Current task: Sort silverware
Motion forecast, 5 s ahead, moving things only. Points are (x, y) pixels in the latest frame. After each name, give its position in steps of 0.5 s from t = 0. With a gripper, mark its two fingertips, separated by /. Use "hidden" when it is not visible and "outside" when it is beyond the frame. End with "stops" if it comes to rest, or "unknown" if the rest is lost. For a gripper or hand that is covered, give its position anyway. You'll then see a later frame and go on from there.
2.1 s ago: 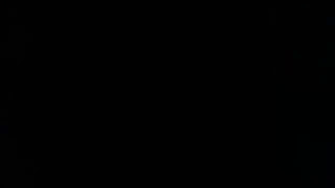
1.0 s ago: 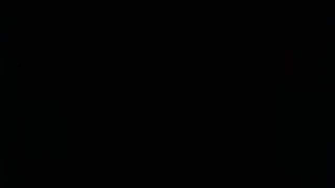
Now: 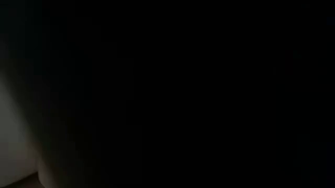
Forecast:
left gripper: outside outside outside outside outside (163, 91)/(177, 97) (165, 90)/(178, 96) (164, 91)/(178, 96) (155, 97)/(169, 102) (148, 105)/(161, 110) (149, 113)/(159, 116)

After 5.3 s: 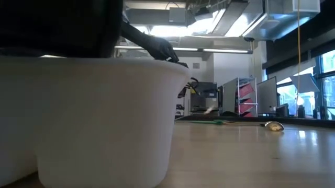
green-handled gold fork: (189, 115) (178, 120) (178, 120) (178, 119) (178, 119) (178, 120) (178, 120) (178, 120) (172, 120) (166, 120) hidden
left gripper: (152, 118)/(158, 120) (136, 118)/(146, 120) (136, 113)/(149, 116) (154, 107)/(167, 112) (165, 116)/(178, 119) (165, 120)/(177, 121) (165, 120)/(177, 122) (165, 120)/(175, 122) (159, 120)/(166, 121) (154, 120)/(157, 121) (154, 107)/(157, 108)
right gripper: outside outside (276, 5)/(279, 11) (268, 46)/(272, 54) (263, 64)/(267, 72) stops

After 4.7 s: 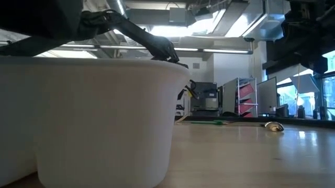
green-handled gold fork: (166, 120) hidden hidden (125, 26) (65, 29) (26, 43) hidden hidden hidden hidden hidden
left gripper: (154, 120)/(157, 121) (154, 99)/(157, 100) (149, 60)/(153, 60) (128, 27)/(132, 27) (67, 38)/(72, 38) (48, 71)/(54, 71) (55, 104)/(62, 104) (57, 86)/(68, 86) (59, 69)/(74, 69) (67, 51)/(83, 52) (82, 41)/(96, 44)
right gripper: (263, 65)/(267, 73) (263, 65)/(267, 73) (263, 65)/(267, 73) (263, 60)/(267, 69) (263, 45)/(268, 54) (258, 58)/(261, 67) (250, 55)/(254, 64) (255, 56)/(261, 64) (261, 57)/(268, 64) (265, 70)/(273, 74) (264, 99)/(274, 100)

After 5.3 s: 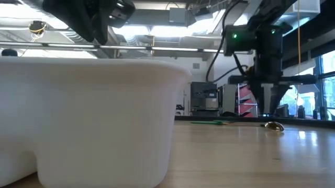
green-handled gold spoon: (273, 126) (273, 126) (266, 126) (237, 90) (207, 54) (178, 18) hidden hidden hidden hidden hidden
left gripper: (91, 42)/(103, 45) (92, 43)/(105, 45) (92, 43)/(105, 45) (89, 29)/(101, 31) (86, 15)/(97, 17) (84, 1)/(93, 3) outside outside outside outside outside
right gripper: (262, 115)/(271, 116) (263, 126)/(274, 126) (262, 126)/(269, 126) (233, 93)/(239, 93) (204, 59)/(209, 59) (175, 25)/(179, 25) outside outside outside outside outside

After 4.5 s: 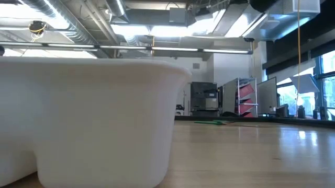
left gripper: outside outside outside outside outside outside outside (110, 70)/(116, 68) (107, 88)/(114, 86) (98, 94)/(109, 91) (87, 98)/(104, 94)
right gripper: outside outside outside outside outside outside (191, 22)/(195, 27) (201, 50)/(202, 57) (205, 58)/(206, 64) (206, 59)/(207, 65) (207, 60)/(207, 66)

